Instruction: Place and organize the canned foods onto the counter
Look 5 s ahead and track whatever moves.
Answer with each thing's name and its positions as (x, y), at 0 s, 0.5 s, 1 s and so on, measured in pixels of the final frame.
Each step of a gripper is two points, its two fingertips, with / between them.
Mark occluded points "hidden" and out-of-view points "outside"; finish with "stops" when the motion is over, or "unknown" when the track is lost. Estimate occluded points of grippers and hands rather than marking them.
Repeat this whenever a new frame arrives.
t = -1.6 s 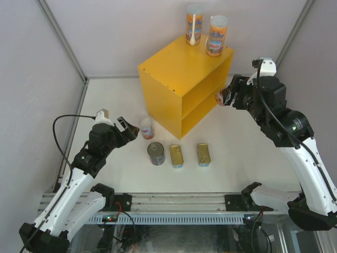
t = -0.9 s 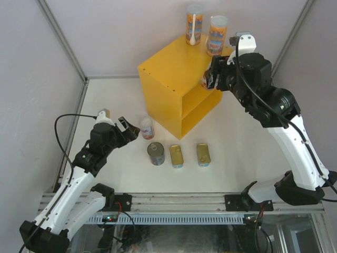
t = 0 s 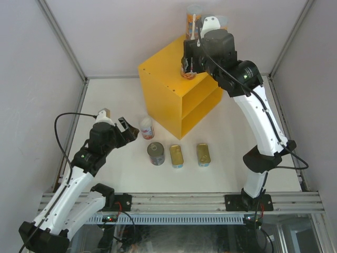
robot's left gripper: (123, 137)/(137, 130) (123, 136)/(137, 130) (124, 136)/(138, 130) (125, 136)/(139, 130) (124, 134)/(138, 127) (121, 125)/(135, 119) (123, 107)/(140, 105) (140, 89)/(158, 93) (160, 76)/(180, 84) (176, 70)/(195, 79) (179, 67)/(198, 74)
robot's right gripper: (186, 60)/(202, 56) (187, 59)/(203, 56) (184, 58)/(200, 55) (183, 56)/(198, 53) (179, 55)/(196, 52) (175, 55)/(196, 51) (180, 52)/(202, 49) (183, 64)/(205, 61) (201, 75)/(222, 74) (208, 84)/(228, 84) (209, 86)/(229, 86)

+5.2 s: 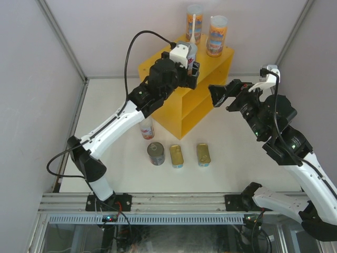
red and white labeled can: (188, 61) (187, 60) (181, 51) (179, 44) (177, 38) stops
robot's left gripper: (179, 66)/(198, 73) (178, 64)/(194, 69) (173, 56)/(187, 59) (171, 46)/(184, 49) (170, 45)/(186, 48) (169, 48)/(187, 51) (154, 47)/(175, 50) (123, 91)/(143, 91) (131, 121)/(149, 120) (137, 127)/(154, 127) (137, 128)/(154, 127)
robot's right gripper: (210, 86)/(230, 86) (211, 87)/(230, 87) (208, 91)/(227, 91) (208, 91)/(227, 91) (208, 92)/(226, 92) (207, 92)/(226, 92) (208, 93)/(228, 93) (212, 96)/(232, 96) (212, 100)/(233, 101) (211, 102)/(231, 102) (206, 103)/(226, 103)

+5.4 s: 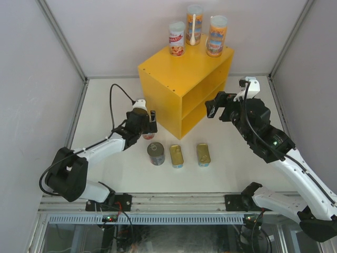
red and white labeled can: (147, 128) (147, 128) (139, 122) (129, 104) (146, 75) (172, 75) (180, 75) (181, 77) (180, 77) (179, 76) (179, 74)
robot's left gripper: (140, 125)/(155, 124) (141, 125)/(153, 124) (131, 121)/(144, 121) (114, 98)/(129, 100) (135, 65)/(152, 69) (168, 67)/(184, 72) (173, 66)/(188, 72) (174, 69)/(189, 75) (173, 71)/(188, 77) (170, 68)/(185, 74) (167, 66)/(183, 70)
robot's right gripper: (207, 102)/(227, 102) (207, 102)/(227, 102) (207, 101)/(227, 100) (208, 95)/(229, 94) (206, 88)/(229, 83) (195, 97)/(216, 82) (180, 98)/(198, 80) (173, 92)/(190, 75) (172, 87)/(183, 75) (170, 85)/(181, 73) (168, 83)/(179, 70)

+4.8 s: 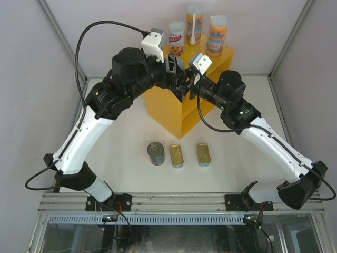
red and white labeled can: (178, 75) (181, 72) (184, 69) (188, 62) (195, 56) (199, 52) stops
robot's left gripper: (168, 67)/(184, 71) (160, 59)/(180, 64) (153, 52)/(175, 55) (142, 69)/(163, 71) (137, 89)/(157, 91) (136, 112)/(154, 113) (139, 127)/(158, 129) (142, 136)/(160, 138) (145, 143)/(162, 146) (146, 148)/(164, 151) (146, 151)/(164, 154)
robot's right gripper: (169, 84)/(180, 71) (172, 83)/(183, 71) (176, 77)/(187, 67) (181, 67)/(193, 59) (187, 61)/(199, 54) (191, 56)/(203, 50) (192, 55)/(204, 49) (190, 58)/(205, 52) (193, 59)/(210, 51) (194, 65)/(211, 57) (198, 72)/(217, 63)

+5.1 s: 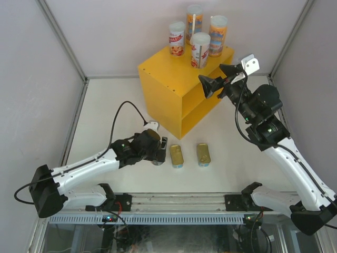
dark blue pull-tab can: (156, 153) (156, 153) (156, 153) (155, 155) (150, 141) (147, 107) (151, 93) (156, 80) (163, 77) stops
robot's left gripper: (147, 152)/(164, 155) (147, 151)/(165, 154) (149, 150)/(164, 153) (148, 151)/(163, 153) (142, 142)/(158, 145) (134, 105)/(153, 109) (134, 74)/(154, 76) (142, 71)/(162, 74) (149, 69)/(167, 72) (154, 73)/(172, 75) (156, 75)/(173, 77)
robot's right gripper: (199, 75)/(218, 65) (201, 88)/(220, 78) (204, 95)/(223, 85) (204, 100)/(223, 89) (201, 101)/(220, 91) (199, 101)/(217, 91) (192, 96)/(210, 85) (177, 90)/(195, 77) (164, 93)/(179, 76) (159, 89)/(174, 71) (157, 86)/(171, 69)

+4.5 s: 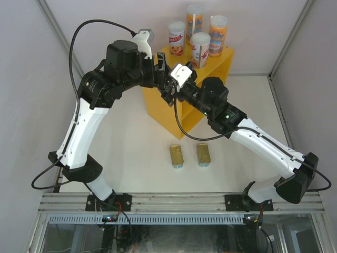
dark blue pull-tab can: (164, 78) (163, 77) (163, 73) (165, 73) (166, 71) (166, 69) (162, 62) (159, 57) (158, 55) stops
robot's left gripper: (155, 74)/(172, 76) (155, 75)/(172, 76) (155, 70)/(172, 70) (155, 68)/(172, 68) (153, 63)/(171, 62) (142, 53)/(162, 50) (130, 71)/(149, 68) (132, 94)/(149, 93) (133, 106)/(150, 106) (130, 109)/(147, 110) (132, 113)/(148, 114)
robot's right gripper: (158, 88)/(173, 70) (157, 85)/(170, 69) (158, 81)/(169, 65) (158, 80)/(169, 64) (159, 79)/(170, 65) (159, 77)/(171, 64) (155, 68)/(168, 57) (152, 63)/(165, 53) (149, 59)/(163, 51) (148, 61)/(163, 52) (148, 68)/(165, 58)

